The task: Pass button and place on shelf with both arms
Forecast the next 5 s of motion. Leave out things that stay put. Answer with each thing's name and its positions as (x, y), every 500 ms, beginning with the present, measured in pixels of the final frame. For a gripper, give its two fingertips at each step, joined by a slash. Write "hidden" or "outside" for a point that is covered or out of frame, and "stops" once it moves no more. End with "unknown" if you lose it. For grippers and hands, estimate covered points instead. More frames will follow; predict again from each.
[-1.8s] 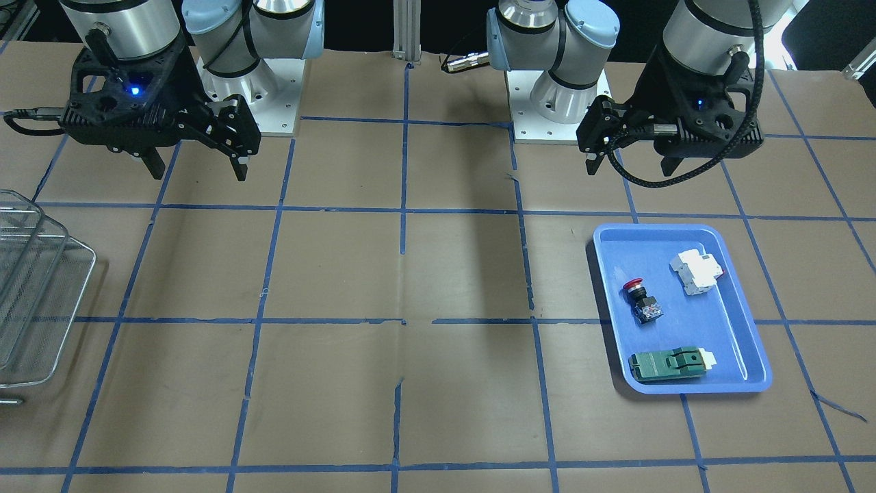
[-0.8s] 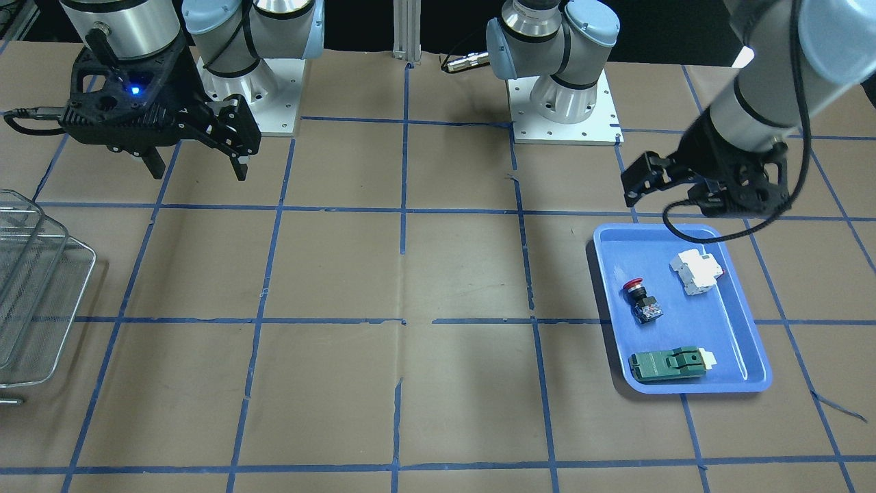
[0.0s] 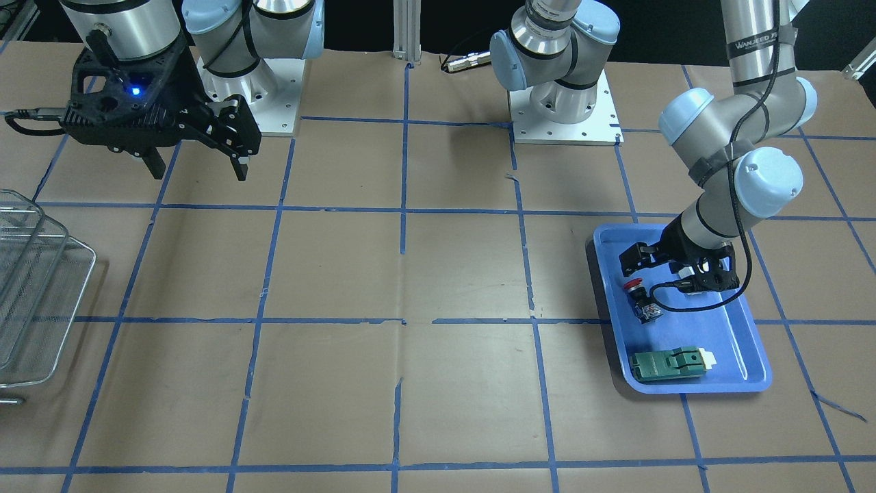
red-capped black push button: (642, 300) (642, 300) (642, 300) (644, 300) (651, 298) (594, 273) (502, 228) (429, 183) (380, 151) (364, 140) (364, 140)
robot's left gripper: (669, 270)/(626, 273) (668, 285)/(628, 295) (656, 287)/(622, 294) (643, 291)/(629, 294) (652, 286)/(637, 288) (587, 259)/(575, 257) (462, 215)/(454, 207) (390, 163)/(388, 150) (363, 138)/(362, 123) (355, 131)/(353, 116) (354, 128)/(352, 112)
robot's right gripper: (240, 176)/(164, 174) (240, 176)/(164, 174) (240, 176)/(164, 174) (240, 176)/(164, 174) (240, 176)/(164, 174) (239, 176)/(163, 174) (226, 180)/(150, 177) (227, 183)/(164, 185) (271, 162)/(234, 172) (308, 154)/(274, 164) (380, 148)/(337, 159)

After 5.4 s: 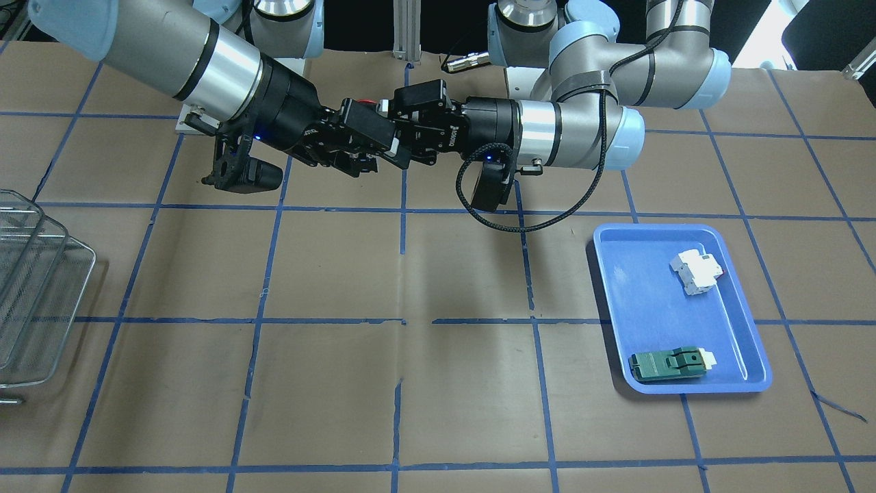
red-capped black push button: (364, 140) (364, 140) (364, 140) (364, 140) (364, 140) (365, 140) (366, 139) (366, 139) (342, 141) hidden hidden
robot's left gripper: (354, 129)/(352, 113) (354, 129)/(353, 113) (357, 131)/(355, 115) (358, 131)/(356, 116) (358, 131)/(356, 115) (358, 131)/(356, 116) (358, 131)/(356, 115) (366, 142)/(363, 107) (419, 178)/(418, 141) (525, 244)/(501, 224) (613, 207)/(560, 205)
robot's right gripper: (406, 161)/(361, 169) (399, 166)/(357, 169) (397, 147)/(359, 149) (398, 145)/(363, 148) (397, 154)/(368, 158) (395, 157)/(370, 160) (394, 157)/(371, 160) (386, 161)/(373, 162) (361, 169)/(348, 170) (245, 196)/(228, 198) (75, 205)/(57, 206)

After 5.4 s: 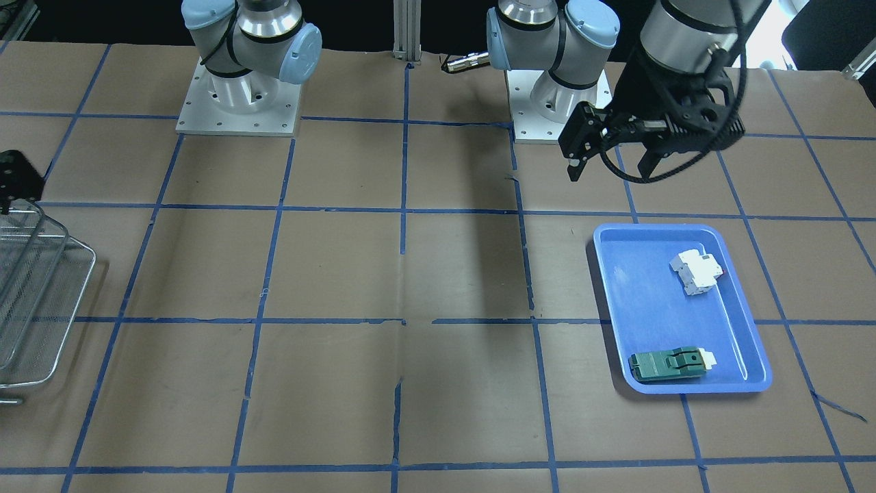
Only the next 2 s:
robot's right gripper: outside outside outside outside (130, 147)/(54, 141)

